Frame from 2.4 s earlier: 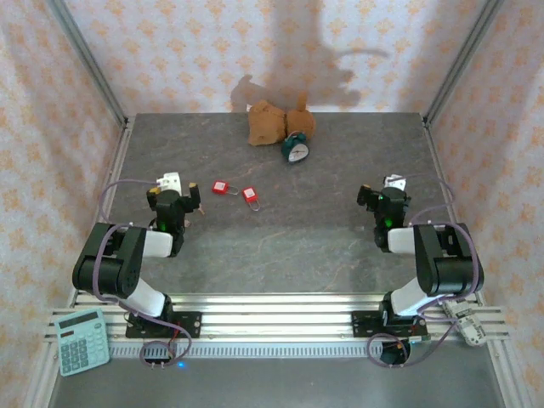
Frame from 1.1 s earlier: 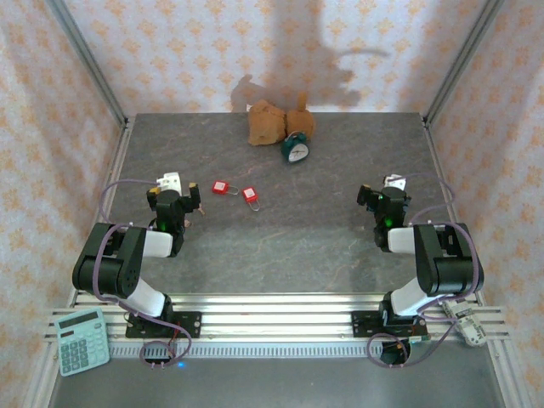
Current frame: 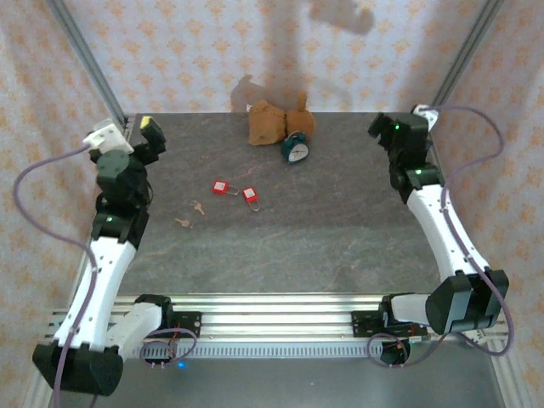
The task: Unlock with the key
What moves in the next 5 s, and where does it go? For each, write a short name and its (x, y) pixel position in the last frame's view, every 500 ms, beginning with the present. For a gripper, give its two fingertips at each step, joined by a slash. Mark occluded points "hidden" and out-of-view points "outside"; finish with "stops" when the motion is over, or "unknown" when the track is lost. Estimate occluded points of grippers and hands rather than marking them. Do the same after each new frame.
red padlock: (251, 198) (251, 198) (251, 198) (251, 198) (254, 200) (265, 214) (268, 231) stops
robot's left gripper: (108, 137)/(143, 121) (103, 142)/(131, 118) (143, 163)/(166, 143) (162, 167)/(180, 147) (161, 168)/(179, 147) (156, 182)/(174, 162) (169, 206)/(184, 192) (190, 198)/(201, 191) (190, 204)/(200, 197) (187, 202)/(192, 197) (189, 204)/(194, 199)
robot's right gripper: (384, 121)/(414, 138) (334, 164)/(356, 171) (245, 196)/(267, 188) (243, 196)/(262, 189) (247, 197)/(258, 193) (264, 208)/(274, 206) (260, 227)/(276, 226) (264, 213)/(281, 211) (296, 219)/(313, 218) stops

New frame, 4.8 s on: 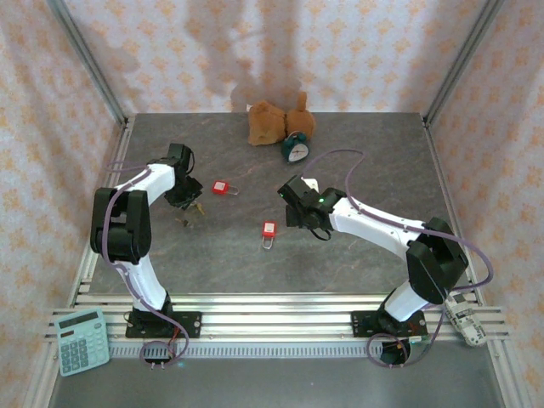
small metal key: (198, 207) (198, 207) (200, 207) hidden hidden hidden hidden (318, 230) stops
robot's left gripper: (188, 204)/(194, 198) (193, 201)/(194, 200) (197, 199)/(197, 199) (235, 189)/(235, 189) (298, 220)/(298, 220) (317, 243)/(317, 243) (314, 233)/(315, 233) (288, 206)/(309, 206) (215, 203)/(246, 196) (185, 222)/(209, 211) (186, 223)/(209, 211)
robot's right gripper: (294, 216)/(311, 215) (294, 217)/(311, 216) (294, 217)/(310, 216) (316, 211)/(333, 213) (350, 213)/(368, 219) (356, 215)/(375, 221) (357, 214)/(376, 220) (347, 214)/(364, 218) (313, 213)/(322, 212) (307, 221)/(314, 219) (307, 223)/(313, 221)

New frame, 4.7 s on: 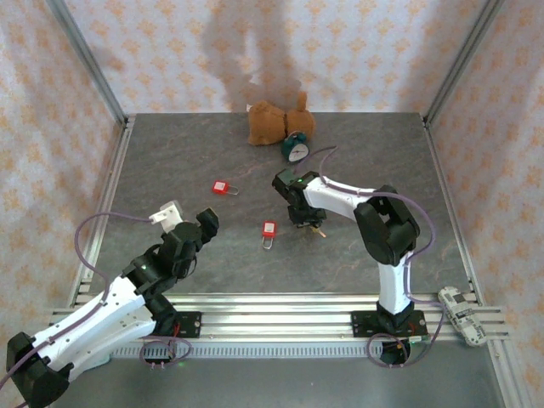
small metal key: (318, 230) (321, 226) hidden hidden hidden hidden (294, 195) stops
robot's left gripper: (184, 223)/(207, 211) (186, 223)/(210, 211) (189, 222)/(212, 210) (196, 215)/(217, 207) (233, 197)/(257, 200) (276, 200)/(295, 217) (288, 196)/(300, 207) (293, 194)/(299, 199) (295, 196)/(298, 198) (297, 197)/(297, 197) (297, 202)/(298, 202)
robot's right gripper: (307, 222)/(314, 221) (310, 222)/(311, 221) (311, 215)/(311, 215) (310, 203)/(310, 203) (308, 194)/(308, 194) (301, 184)/(301, 184) (293, 188)/(293, 188) (288, 188)/(288, 188) (291, 189)/(291, 189) (297, 187)/(297, 187) (305, 191)/(305, 191)

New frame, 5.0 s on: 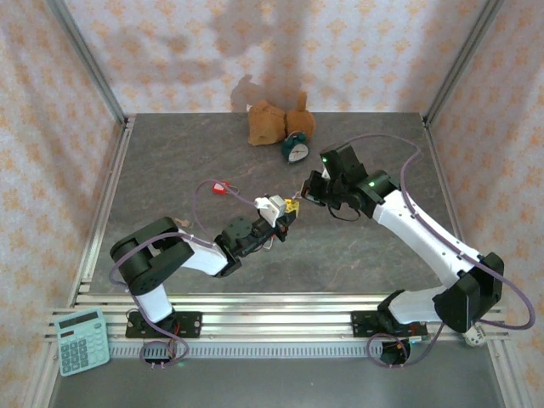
small metal key: (295, 196) (293, 196) (294, 197) (293, 204) (293, 207) (295, 207) (300, 204) (308, 203) (318, 202) (326, 202) (327, 203)
robot's left gripper: (298, 203)/(298, 203) (296, 202)/(297, 202) (296, 205)/(296, 205) (296, 215)/(296, 216) (296, 217)/(296, 217) (296, 218)/(296, 218) (288, 209)/(293, 217) (249, 193)/(263, 195) (258, 217)/(278, 223) (256, 222)/(275, 228) (253, 225)/(272, 232)
robot's right gripper: (305, 192)/(305, 192) (307, 191)/(312, 193) (306, 195)/(319, 194) (291, 202)/(297, 200) (292, 203)/(295, 202) (291, 205)/(292, 205) (300, 197)/(300, 197) (316, 188)/(316, 188) (326, 187)/(326, 187) (330, 192)/(330, 192) (331, 194)/(331, 194)

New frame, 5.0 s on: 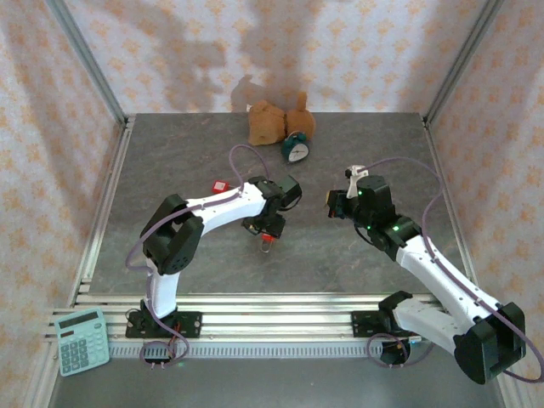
red padlock: (268, 237) (266, 236) (265, 235) (264, 235) (264, 235) (264, 235) (276, 230) (288, 228) (294, 229) stops
small metal key: (327, 203) (327, 203) (327, 204) (327, 204) (327, 204) (327, 204) (324, 203) (315, 203) (306, 206) (306, 210) (306, 213)
robot's left gripper: (253, 225)/(272, 232) (257, 229)/(276, 237) (256, 235)/(271, 241) (254, 231)/(268, 237) (257, 232)/(269, 237) (258, 232)/(268, 237) (269, 220)/(278, 226) (283, 221)/(290, 228) (293, 222)/(299, 230) stops
robot's right gripper: (331, 194)/(331, 194) (331, 194)/(331, 194) (331, 195)/(331, 195) (331, 195)/(331, 195) (331, 195)/(331, 195) (331, 195)/(331, 195) (331, 195)/(331, 195) (323, 192)/(323, 192) (309, 196)/(309, 196) (310, 199)/(310, 199) (310, 204)/(310, 204)

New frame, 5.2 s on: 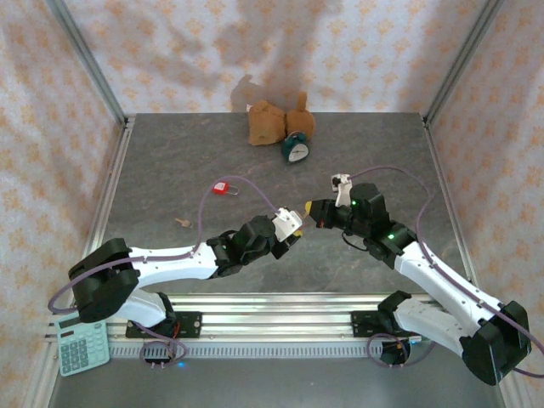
robot's right gripper: (309, 205)/(309, 205) (308, 207)/(308, 207) (307, 206)/(307, 206) (305, 208)/(305, 208) (304, 209)/(304, 209) (301, 212)/(301, 212) (297, 215)/(297, 215) (296, 214)/(296, 214) (299, 211)/(299, 211) (294, 213)/(295, 213) (294, 210)/(304, 208)

